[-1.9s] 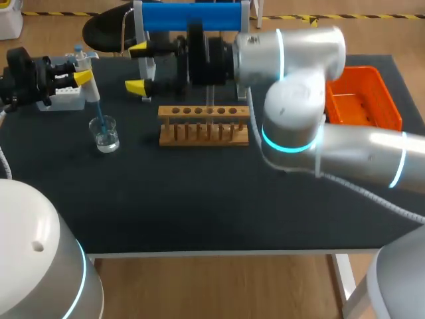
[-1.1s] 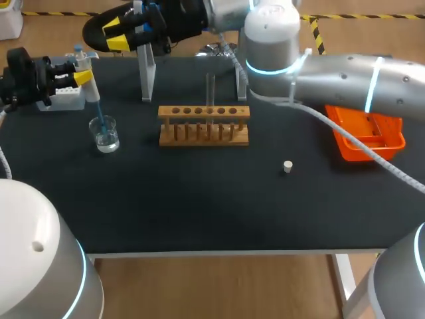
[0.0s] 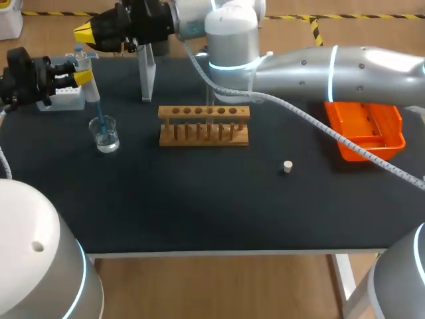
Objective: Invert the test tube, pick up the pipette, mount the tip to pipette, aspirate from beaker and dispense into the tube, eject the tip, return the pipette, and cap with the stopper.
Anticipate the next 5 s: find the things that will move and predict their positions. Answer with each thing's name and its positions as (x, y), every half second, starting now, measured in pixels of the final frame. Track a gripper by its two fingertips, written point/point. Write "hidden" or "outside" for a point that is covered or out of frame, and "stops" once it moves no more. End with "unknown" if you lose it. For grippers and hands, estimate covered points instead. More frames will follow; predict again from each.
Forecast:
robot's right gripper: (73, 36)/(73, 36) (70, 37)/(70, 37) (66, 40)/(66, 40) (66, 43)/(66, 43) (66, 45)/(66, 45) (71, 54)/(71, 54) (71, 55)/(71, 55) (64, 35)/(64, 35) (68, 31)/(69, 23) (122, 32)/(121, 7) (195, 54)/(191, 28)

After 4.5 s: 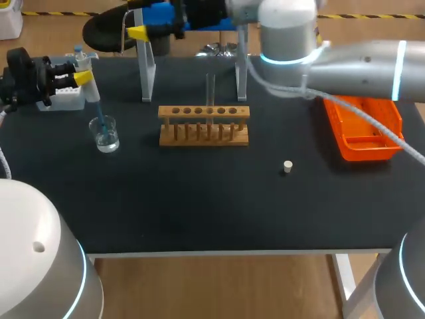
robot's right gripper: (122, 32)/(121, 7) (195, 54)/(191, 28) (247, 76)/(242, 52) (238, 93)/(235, 69) (225, 101)/(223, 78) (212, 103)/(209, 80) (202, 104)/(201, 81) (198, 107)/(198, 83) stops

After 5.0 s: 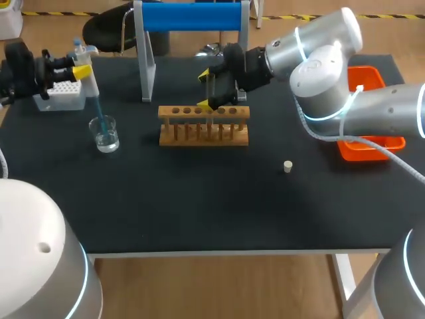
white pipette with blue plunger: (86, 68) (90, 41) (124, 10) (168, 0) (174, 0) (180, 0) (185, 0) (186, 0) (187, 0) (193, 0) (204, 0)
translucent blue pipette tip: (102, 116) (102, 97) (132, 73) (169, 63) (175, 62) (180, 60) (185, 58) (186, 58) (187, 58) (193, 55) (203, 49)
robot's left gripper: (90, 60)/(90, 66) (94, 33)/(94, 40) outside/(130, 3) outside outside outside outside outside outside outside outside

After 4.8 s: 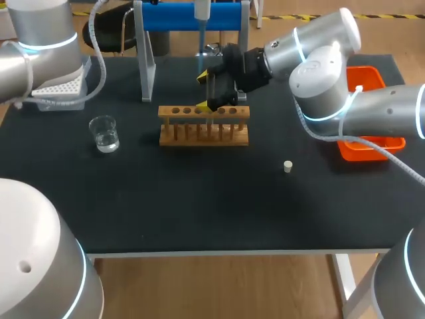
translucent blue pipette tip: (201, 50) (205, 49) (209, 48) (210, 52) (212, 55) (209, 57) (207, 58) (207, 57) (210, 57) (210, 58) (208, 59)

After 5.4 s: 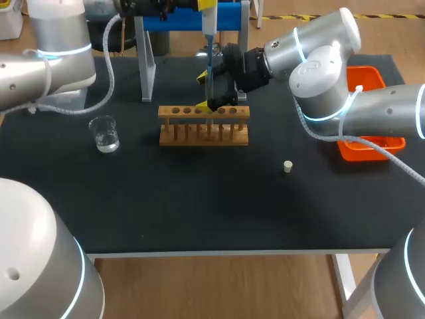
white pipette with blue plunger: (209, 0) (210, 4) (210, 7) (210, 9) (211, 11) stops
translucent blue pipette tip: (210, 61) (210, 65) (211, 68) (211, 70) (211, 72) stops
robot's left gripper: outside outside/(218, 2) outside/(217, 6) (219, 1)/(217, 7) (219, 3)/(218, 9) stops
robot's right gripper: (196, 107)/(196, 83) (196, 107)/(196, 83) (196, 107)/(196, 83) (196, 107)/(196, 83) (196, 107)/(196, 83) (196, 107)/(196, 83) (196, 107)/(196, 83) (196, 107)/(196, 83) (206, 103)/(206, 79) (223, 101)/(222, 75) (240, 80)/(241, 53)

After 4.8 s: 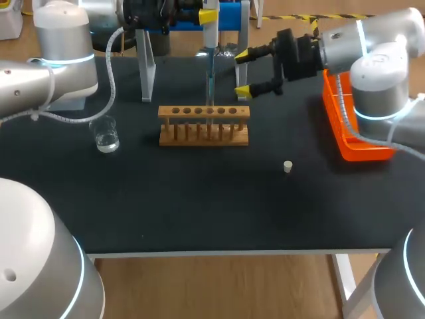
robot's right gripper: (233, 91)/(232, 64) (253, 56)/(256, 27) (260, 15)/outside outside outside outside outside outside outside outside outside

